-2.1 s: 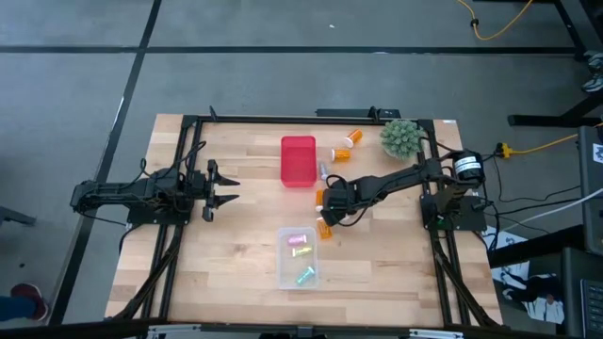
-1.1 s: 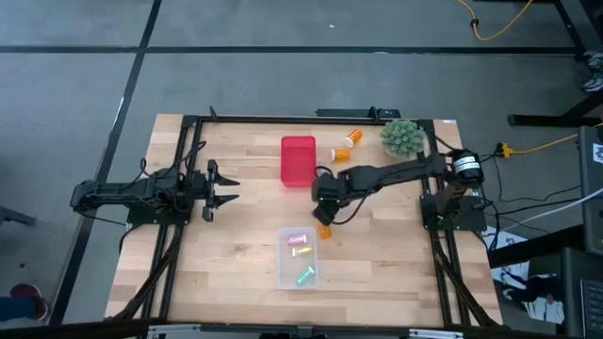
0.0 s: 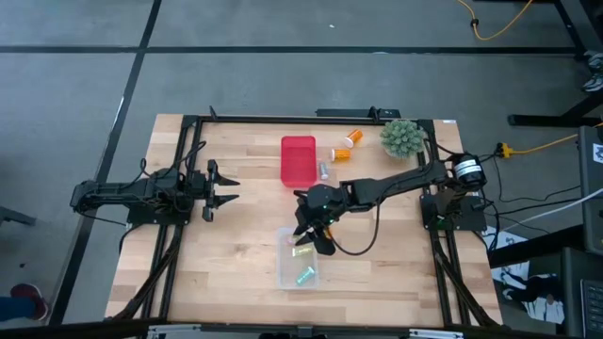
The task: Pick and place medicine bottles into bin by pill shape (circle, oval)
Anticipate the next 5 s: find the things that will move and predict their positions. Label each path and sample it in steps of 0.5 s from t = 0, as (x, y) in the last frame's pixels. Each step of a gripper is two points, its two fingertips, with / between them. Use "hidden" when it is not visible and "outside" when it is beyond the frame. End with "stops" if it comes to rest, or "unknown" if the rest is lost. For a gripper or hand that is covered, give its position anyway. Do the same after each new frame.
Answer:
small yellow vial: (296, 239) (296, 240) (288, 250) stops
robot's right gripper: (296, 245)/(294, 238) (297, 246)/(294, 237) (297, 244)/(293, 234) (311, 221)/(310, 210) (334, 166)/(341, 157) (332, 163)/(341, 158) (327, 169)/(335, 166) stops

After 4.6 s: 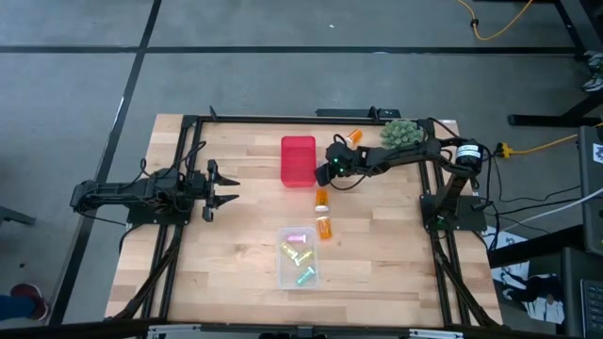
small blue vial: hidden hidden hidden (325, 169) (325, 170) (320, 176) (306, 225) (301, 244) stops
robot's right gripper: (322, 170)/(329, 167) (326, 171)/(334, 167) (331, 174)/(337, 169) (331, 174)/(337, 168) (334, 170)/(339, 166) (324, 183)/(328, 177) (309, 236)/(308, 229) (307, 242)/(306, 233) (305, 231)/(304, 222) (322, 181)/(328, 171) (345, 140)/(354, 134)

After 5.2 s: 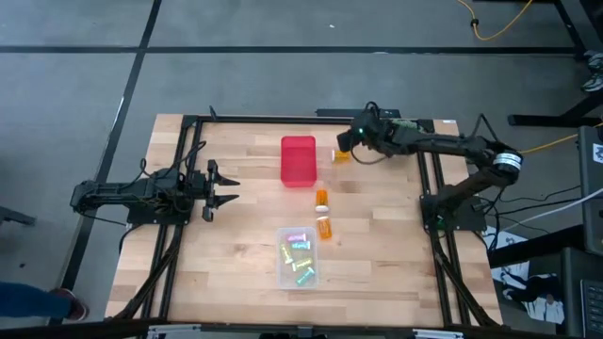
orange pill bottle with white cap: hidden (352, 138) (354, 139) (356, 167) hidden hidden hidden hidden (361, 197) (359, 201) (358, 205)
orange pill bottle with white cap: (340, 154) (340, 154) (340, 154) (329, 166) stops
robot's right gripper: (350, 131)/(359, 127) (348, 131)/(357, 128) (354, 133)/(363, 130) (352, 162)/(360, 157) (351, 173)/(359, 165) (371, 171)/(379, 163) (361, 161)/(370, 156) (357, 173)/(366, 170) (353, 194)/(362, 191) (347, 189)/(356, 186) (333, 149)/(342, 145)

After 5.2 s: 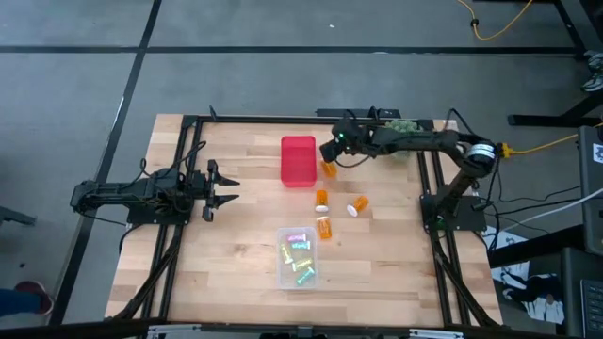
orange pill bottle with white cap: (328, 166) (329, 167) (335, 175) (346, 189) (352, 197) (351, 195) (350, 194) (349, 194) (347, 195) hidden hidden
robot's right gripper: (330, 146)/(339, 142) (320, 148)/(328, 143) (326, 165)/(333, 158) (339, 183)/(345, 176) (342, 185)/(348, 176) (359, 200)/(363, 191) (353, 199)/(358, 190) (349, 195)/(358, 186) (346, 201)/(357, 191) (344, 200)/(355, 191) (342, 197)/(350, 192)

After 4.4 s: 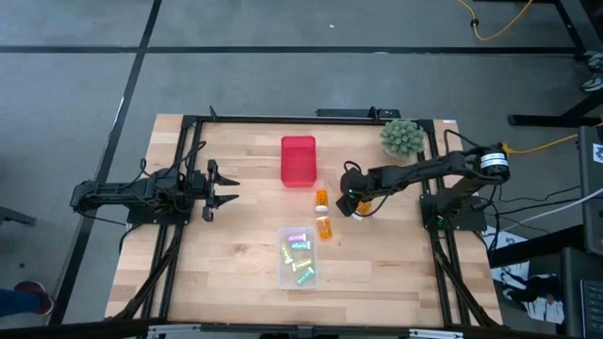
robot's left gripper: (240, 185)/(240, 195) (240, 185)/(240, 195) (240, 185)/(240, 196) (240, 185)/(240, 196) (240, 184)/(240, 195) (230, 173)/(230, 185) (222, 167)/(221, 179) (242, 160)/(244, 169) (273, 150)/(277, 159) (282, 151)/(287, 159) (282, 150)/(288, 160)
robot's right gripper: (345, 201)/(356, 192) (343, 198)/(353, 192) (324, 183)/(331, 176) (302, 159)/(308, 151) (298, 162)/(303, 155) (297, 164)/(302, 156) (297, 164)/(301, 156) (296, 163)/(301, 155) stops

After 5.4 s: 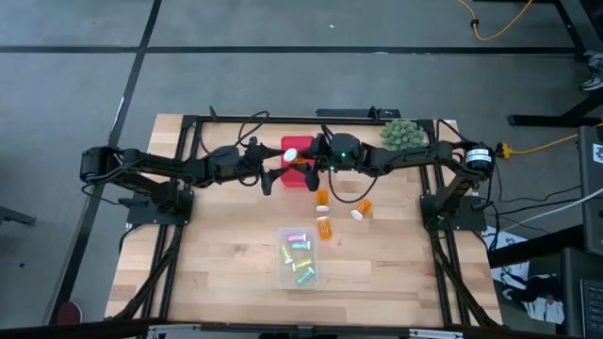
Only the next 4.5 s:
robot's left gripper: (285, 153)/(290, 167) (288, 153)/(292, 168) (288, 153)/(292, 168) (289, 156)/(292, 167) (289, 154)/(292, 165) (285, 149)/(289, 159) (297, 153)/(302, 161) (296, 159)/(301, 168) stops
robot's right gripper: (290, 165)/(293, 156) (288, 173)/(289, 163) (288, 174)/(288, 164) (288, 175)/(288, 163) (296, 179)/(298, 169) (334, 167)/(342, 159) (360, 162)/(371, 154) stops

